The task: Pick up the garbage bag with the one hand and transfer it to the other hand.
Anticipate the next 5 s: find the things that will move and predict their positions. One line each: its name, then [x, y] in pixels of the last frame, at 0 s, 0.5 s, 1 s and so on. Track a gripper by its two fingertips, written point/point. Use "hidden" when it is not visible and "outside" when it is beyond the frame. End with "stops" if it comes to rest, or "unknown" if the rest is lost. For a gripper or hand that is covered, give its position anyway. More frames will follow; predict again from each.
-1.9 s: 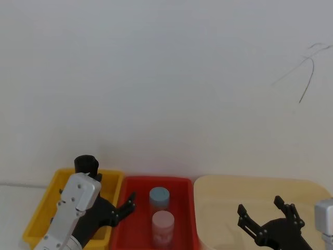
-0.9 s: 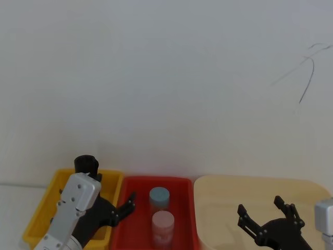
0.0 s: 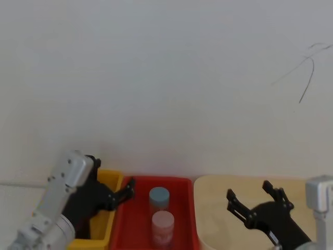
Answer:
robot's left gripper: [103, 161]/[135, 181] [67, 147]/[101, 166] [19, 172]/[53, 187] [15, 175]/[47, 188] [41, 176]/[69, 190] [56, 184]/[83, 199] [65, 190]/[91, 203] [74, 191]/[100, 205] [80, 189]/[106, 202] [82, 190]/[107, 203] [81, 193]/[106, 206]
robot's right gripper: [231, 190]/[265, 181] [210, 163]/[246, 155] [176, 168]/[210, 160] [155, 180]/[187, 171] [143, 197]/[174, 187] [135, 209]/[165, 198] [139, 211]/[169, 200] [142, 215]/[171, 204] [144, 215]/[173, 204] [144, 219]/[172, 207] [144, 221]/[172, 209]

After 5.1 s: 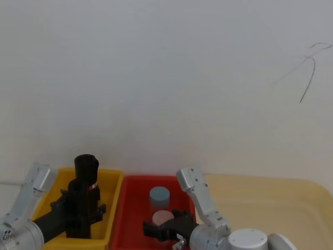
black garbage bag roll: [79, 209] [82, 209] [83, 210] [83, 210] [84, 208] [89, 192] [113, 161] [155, 158] [187, 165] [204, 170] [207, 171]
clear jar with pink lid: [163, 229] [163, 229] [163, 229] [163, 229] [163, 227] [169, 211] [199, 182] [250, 172] [278, 184] [286, 195] [274, 203]
robot's left gripper: [81, 193]/[106, 206] [84, 195]/[104, 205] [87, 197]/[99, 204] [88, 198]/[98, 203] [88, 198]/[98, 203] [91, 175]/[102, 180] [115, 141]/[126, 146] [159, 139]/[168, 145] [196, 152]/[204, 158] [211, 155]/[219, 161] [214, 156]/[222, 162]
robot's right gripper: [144, 221]/[172, 209] [147, 220]/[170, 210] [149, 219]/[168, 211] [149, 219]/[168, 211] [149, 219]/[168, 211] [154, 200]/[173, 192] [185, 167]/[206, 160] [237, 155]/[260, 150] [274, 173]/[296, 171] [276, 179]/[298, 178] [270, 179]/[303, 178]

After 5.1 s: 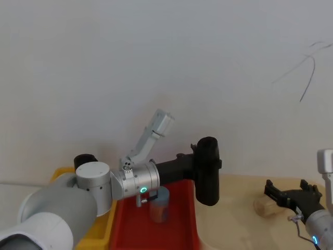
robot's right gripper: [270, 180]/[302, 179] [255, 185]/[287, 181] [231, 195]/[260, 188] [215, 197]/[243, 187] [206, 194]/[234, 182] [199, 191]/[225, 179] [194, 185]/[220, 173] [189, 182]/[215, 171] [188, 179]/[211, 170] [191, 177]/[206, 171] [191, 177]/[206, 171]

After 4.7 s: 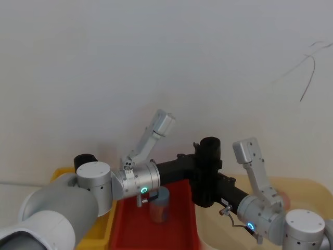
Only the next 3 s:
black garbage bag roll: [206, 172] [206, 172] [213, 169] [237, 164] [273, 163] [279, 210] [274, 239]
robot's left gripper: [214, 157]/[222, 162] [212, 155]/[226, 164] [209, 153]/[228, 167] stops
robot's right gripper: [191, 177]/[206, 171] [191, 177]/[206, 171] [195, 174]/[210, 169] [219, 167]/[235, 163] [258, 163]/[275, 162] [279, 166]/[304, 164] [283, 167]/[318, 165]

